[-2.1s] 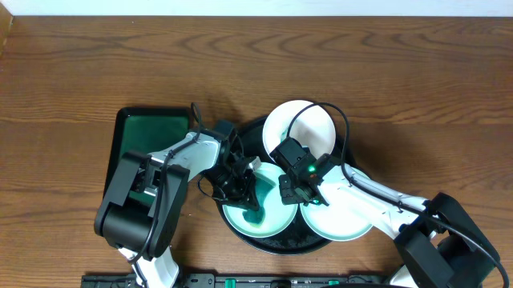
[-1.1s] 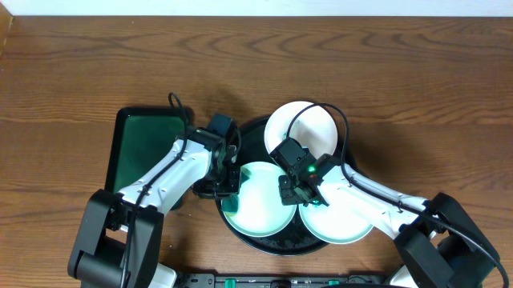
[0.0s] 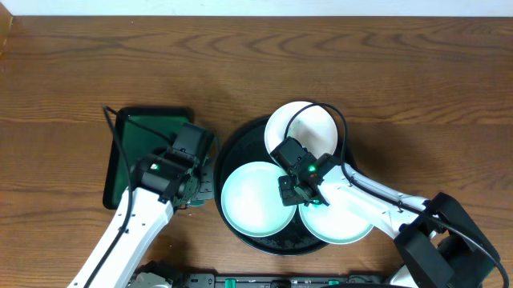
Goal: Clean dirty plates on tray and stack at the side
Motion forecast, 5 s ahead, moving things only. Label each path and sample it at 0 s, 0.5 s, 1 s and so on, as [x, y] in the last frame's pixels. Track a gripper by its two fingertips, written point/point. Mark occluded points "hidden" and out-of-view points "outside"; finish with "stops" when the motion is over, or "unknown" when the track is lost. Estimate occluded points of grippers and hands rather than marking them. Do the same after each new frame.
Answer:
green and yellow sponge: [196, 186] [169, 172] [149, 170] [135, 171] [122, 173] [102, 176] [86, 177] [98, 170] stops
mint green plate: [259, 199] [256, 195] [251, 182] [237, 166] [218, 152] [188, 144] [159, 138] [146, 150] [143, 142] [151, 124] [157, 112]
robot's left gripper: [190, 186]/[193, 186] [160, 168]/[163, 168] [138, 171]/[140, 170] [116, 178]/[119, 176] [114, 179]/[116, 177] [68, 187]/[70, 184] [81, 184]/[82, 181] [93, 173]/[95, 171] stops
robot's right gripper: [294, 193]/[294, 193] [291, 187]/[291, 187] [287, 171]/[287, 171] [280, 160]/[280, 160] [254, 132]/[254, 132] [230, 114]/[230, 114] [189, 114]/[189, 114] [170, 125]/[170, 125] [160, 119]/[160, 119] [170, 97]/[170, 97] [168, 89]/[168, 89]

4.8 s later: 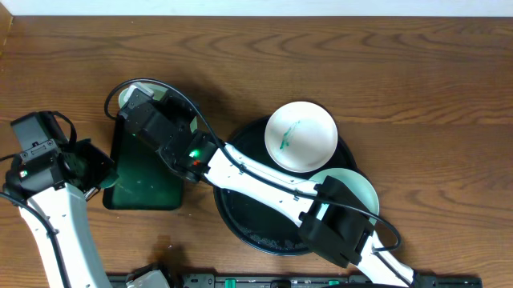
green and yellow sponge: [100, 170] [103, 170] [105, 170] [105, 170] [106, 169] [125, 162] [135, 157] [135, 152] [138, 145] [148, 150] [160, 159]
mint green plate: [157, 114] [157, 108] [159, 107] [180, 121] [242, 75] [345, 76] [400, 94] [394, 110] [390, 114] stops
robot's left gripper: [94, 173]/[96, 170] [98, 174]/[100, 171] [98, 173]/[100, 171] [99, 173]/[101, 171] [100, 172]/[102, 170] [121, 165]/[124, 163] [130, 161]/[132, 159] [130, 160]/[132, 159] [138, 152]/[140, 150] [142, 156]/[149, 151] [143, 161]/[157, 154]
robot's right gripper: [172, 92]/[172, 92] [168, 85]/[168, 85] [175, 89]/[175, 89] [195, 92]/[195, 92] [285, 56]/[285, 56] [407, 65]/[407, 65] [448, 102]/[448, 102] [422, 133]/[422, 133] [422, 134]/[422, 134] [413, 125]/[439, 137] [415, 80]/[452, 93]

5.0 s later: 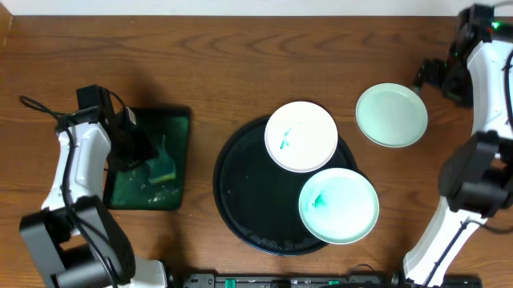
white plate: [301, 137] [301, 137] [300, 137] [295, 139] [293, 140] [290, 141] [285, 143] [281, 147] stops
robot's left gripper: [143, 161]/[157, 153] [156, 162]/[171, 157] [155, 163]/[170, 158] [155, 164]/[171, 158] [156, 164]/[171, 158] [156, 164]/[171, 158] [156, 165]/[171, 159] [162, 163]/[164, 163] [150, 168]/[168, 162] [158, 167]/[161, 166] [144, 167]/[171, 158]
robot's right gripper: [417, 84]/[453, 98] [343, 84]/[382, 85] [325, 130]/[356, 131] [306, 129]/[324, 127] [315, 139]/[331, 137] [321, 135]/[337, 134] [312, 135]/[324, 135] [313, 147]/[313, 147] [315, 151]/[315, 151] stops

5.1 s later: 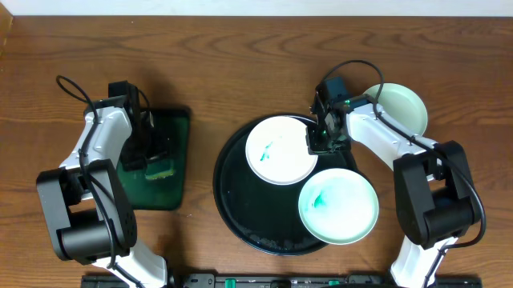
green and yellow sponge: [159, 157] [159, 157] [159, 157] [159, 157] [159, 157] [160, 156] [161, 156] [159, 155] [157, 154] [168, 150] [186, 143]
robot's left gripper: [143, 165]/[171, 156] [152, 153]/[154, 152] [145, 157]/[161, 152] [147, 156]/[160, 152] [154, 154]/[155, 154] [154, 155]/[160, 152] [144, 159]/[162, 151] [155, 154]/[156, 153] [150, 151]/[151, 151] [151, 153]/[152, 152] [174, 142]/[175, 141]

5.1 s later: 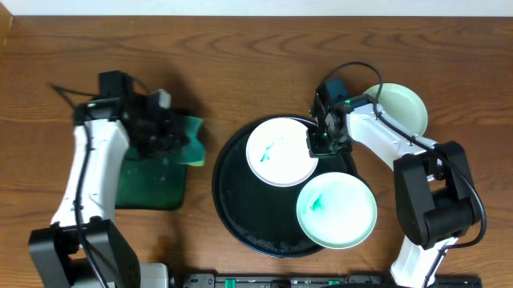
green and yellow sponge: [190, 142] [245, 147] [270, 151] [284, 151] [294, 151] [282, 147] [261, 152] [250, 153] [250, 159] [262, 168] [278, 177]
white plate: [282, 152] [282, 152] [283, 152] [283, 152] [283, 152] [280, 154] [272, 160] [270, 162] [272, 165] [275, 168] [278, 169]
mint plate with green stain: [337, 210] [337, 210] [336, 211] [334, 213] [334, 213] [333, 213] [331, 215] [331, 214] [337, 213] [343, 212] [347, 212]
round black tray: [285, 186] [285, 186] [285, 186] [285, 186] [285, 186] [283, 189] [279, 194] [279, 195] [283, 198] [287, 201] [290, 201]
robot's left gripper: [187, 141]/[188, 140] [246, 143]/[248, 143] [272, 151]/[273, 151] [289, 151]/[291, 151] [299, 149]/[300, 149] [266, 140]/[267, 140] [250, 152]/[251, 152] [241, 147]/[242, 147] [242, 155]/[243, 155] [272, 171]/[273, 172] [283, 175]/[284, 176]
robot's right gripper: [315, 155]/[315, 155] [315, 155]/[315, 155] [315, 155]/[315, 155] [316, 156]/[316, 156] [317, 157]/[317, 157] [316, 157]/[316, 157] [307, 161]/[307, 161] [306, 161]/[306, 161] [305, 163]/[305, 163] [310, 164]/[310, 164] [312, 165]/[312, 165]

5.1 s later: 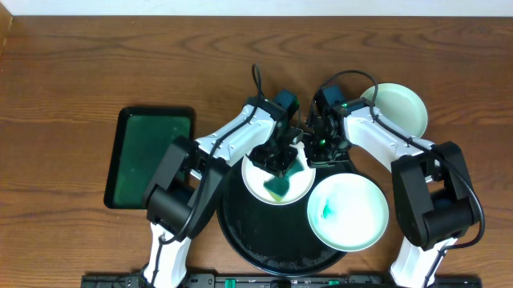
green and yellow sponge: [281, 178] [270, 166] [261, 155] [282, 162] [266, 152] [257, 144] [215, 137] [150, 137] [145, 148] [152, 151] [151, 150]
mint plate with green stain: [348, 212] [342, 213] stops
robot's left gripper: [278, 173]/[280, 174] [244, 149]/[246, 150] [263, 148]/[265, 149] [287, 160]/[288, 160] [266, 144]/[268, 144] [256, 151]/[257, 152] [214, 122]/[216, 122] [119, 135]/[120, 134] [141, 145]/[149, 140] [136, 143]/[153, 134] [127, 144]/[151, 133]
robot's right gripper: [312, 165]/[312, 165] [309, 162]/[309, 162] [310, 164]/[310, 164] [311, 164]/[311, 164] [311, 164]/[311, 164] [310, 163]/[310, 163] [311, 164]/[311, 164] [311, 164]/[311, 164] [311, 164]/[311, 164] [311, 164]/[311, 164] [305, 149]/[305, 149]

